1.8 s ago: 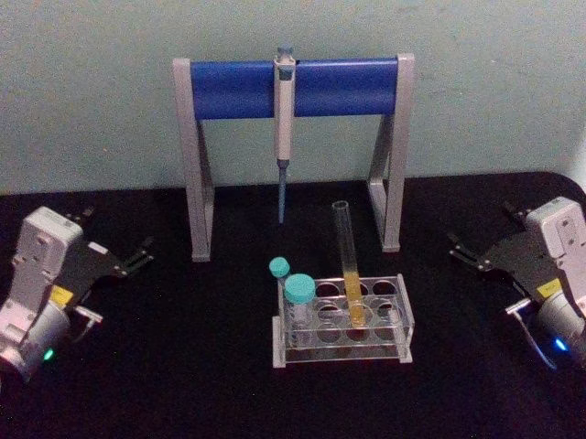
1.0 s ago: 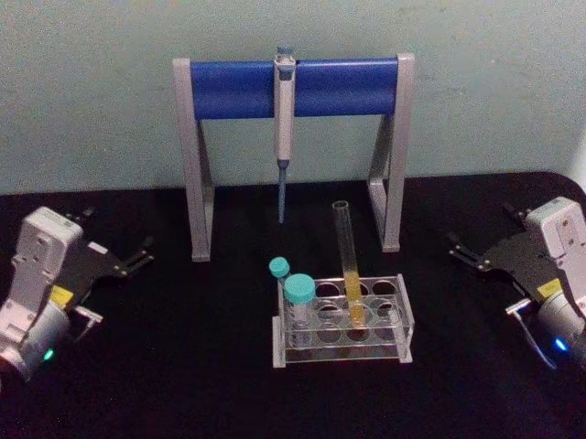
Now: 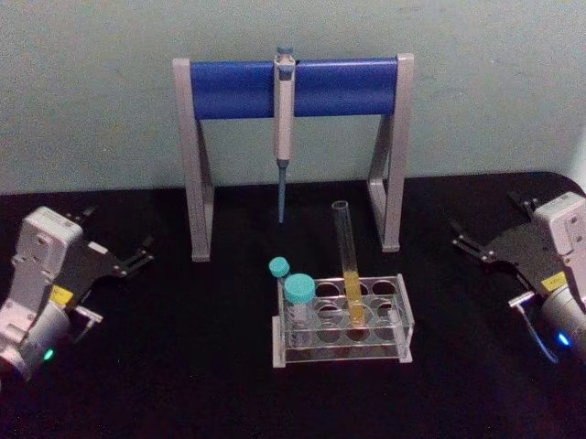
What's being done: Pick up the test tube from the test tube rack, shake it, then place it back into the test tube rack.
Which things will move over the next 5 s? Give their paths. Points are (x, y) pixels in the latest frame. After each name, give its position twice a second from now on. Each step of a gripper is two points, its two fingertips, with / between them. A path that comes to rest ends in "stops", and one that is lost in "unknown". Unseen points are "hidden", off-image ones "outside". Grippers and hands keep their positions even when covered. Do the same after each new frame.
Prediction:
glass test tube with yellow liquid: (349, 265) (349, 265) (349, 265) (349, 265) (349, 265) (349, 265) (349, 265) (351, 265) (353, 263) (354, 262) (355, 248)
robot's right gripper: (458, 224)/(512, 194) (417, 217)/(467, 181) (365, 232)/(408, 192) (336, 241)/(375, 204) (330, 246)/(367, 212) (329, 247)/(367, 213) (330, 246)/(365, 214) (337, 238)/(357, 220) (344, 234)/(353, 225) (344, 234)/(353, 225) (345, 223)/(355, 215)

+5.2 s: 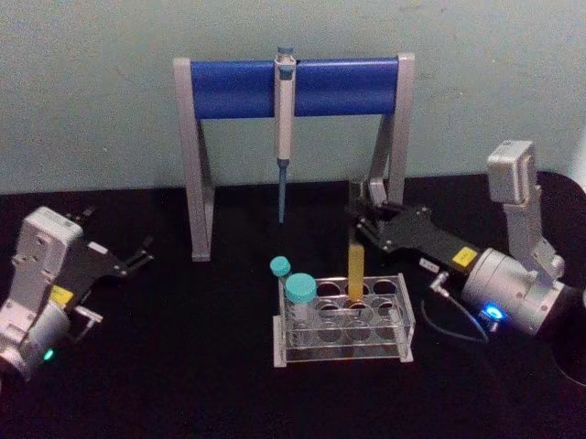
glass test tube with yellow liquid: (356, 240) (375, 192) (371, 192) (377, 201) (412, 206) (402, 211) (375, 216) (369, 208) (375, 191) (370, 197) (382, 211)
robot's right gripper: (350, 209)/(360, 201) (374, 167)/(385, 158) (371, 163)/(382, 155) (364, 185)/(373, 175) (412, 188)/(422, 178) (401, 153)/(412, 144) (356, 172)/(365, 162) (389, 190)/(398, 180) (391, 160)/(401, 151) (358, 161)/(367, 152) (380, 187)/(388, 177)

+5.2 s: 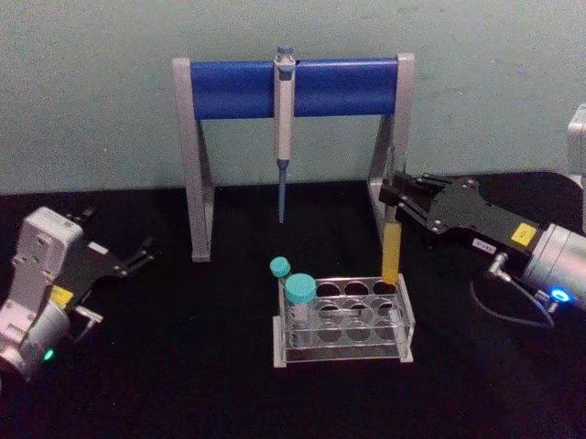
glass test tube with yellow liquid: (394, 215) (380, 207) (371, 217) (363, 231) (359, 238) (357, 246) (354, 256) (352, 264) stops
robot's right gripper: (387, 185)/(396, 175) (376, 173)/(385, 163) (364, 189)/(373, 180) (358, 203)/(365, 194) (354, 211)/(362, 202) (351, 219)/(359, 210) (347, 229)/(355, 220) (344, 238)/(351, 229) (343, 243)/(350, 233) stops

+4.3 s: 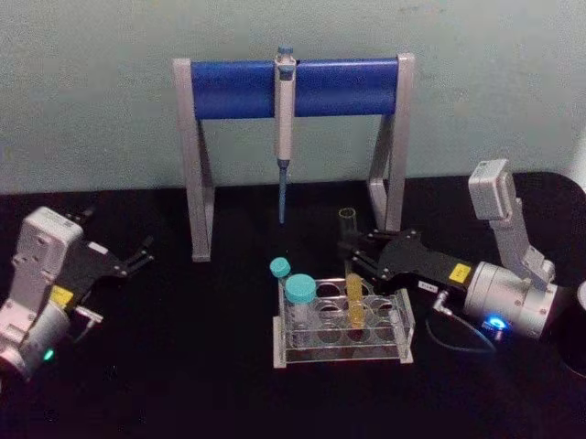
robot's right gripper: (343, 244)/(350, 234) (343, 244)/(351, 235) (340, 248)/(352, 233) (332, 256)/(358, 223) (331, 257)/(362, 218) (380, 199)/(424, 167) (429, 216)/(481, 198) (429, 233)/(480, 217) stops

